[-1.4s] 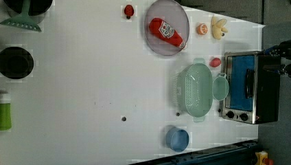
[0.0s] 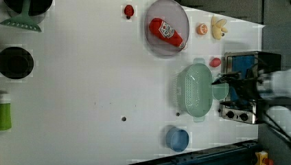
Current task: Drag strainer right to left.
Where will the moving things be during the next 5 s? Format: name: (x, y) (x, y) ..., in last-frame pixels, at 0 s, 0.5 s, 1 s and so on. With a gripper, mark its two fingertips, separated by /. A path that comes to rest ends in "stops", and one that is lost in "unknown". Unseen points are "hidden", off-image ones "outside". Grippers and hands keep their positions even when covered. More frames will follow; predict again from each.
green oval strainer: (195, 90) (195, 90) (194, 90) (192, 90) (187, 89) (172, 90) (157, 91) (142, 91) (133, 90) (121, 88) (114, 89)
black two-finger gripper: (212, 83)/(220, 103) (196, 77)/(200, 96) (187, 75)/(189, 94) (183, 78)/(185, 97) (177, 79)/(178, 99) (161, 80)/(163, 100) (140, 81)/(143, 103) (123, 83)/(127, 105) (112, 82)/(116, 105) (99, 80)/(103, 103) (91, 82)/(95, 105)

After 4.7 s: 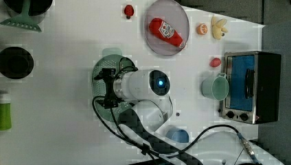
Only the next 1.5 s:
black two-finger gripper: (94, 79)/(97, 103) (91, 84)/(95, 106) (122, 77)/(132, 101) (238, 53)/(241, 80)

